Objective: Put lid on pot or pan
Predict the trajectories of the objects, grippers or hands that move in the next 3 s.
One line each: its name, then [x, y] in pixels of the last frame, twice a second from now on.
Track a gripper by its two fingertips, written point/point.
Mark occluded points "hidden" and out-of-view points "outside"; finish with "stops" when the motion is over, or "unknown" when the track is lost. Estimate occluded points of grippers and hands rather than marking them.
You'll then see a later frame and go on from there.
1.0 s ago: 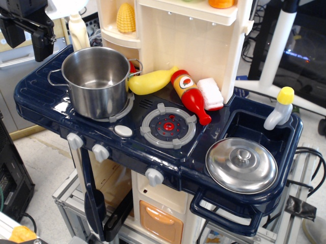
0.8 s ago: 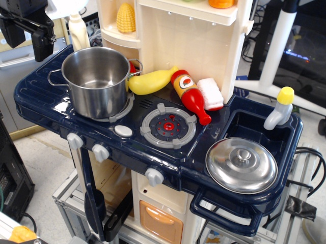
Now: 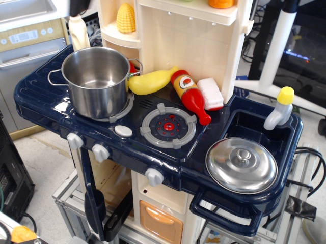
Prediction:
round steel lid: [241, 165] [241, 165] [241, 165] [241, 165] [240, 165] [233, 154] [205, 113]
black robot gripper: [45, 0]/[73, 17] [128, 51]/[171, 75] [220, 132]/[262, 157] [222, 152]/[258, 175] [220, 156]/[247, 172] [222, 150]/[237, 160] [197, 105]/[210, 114]

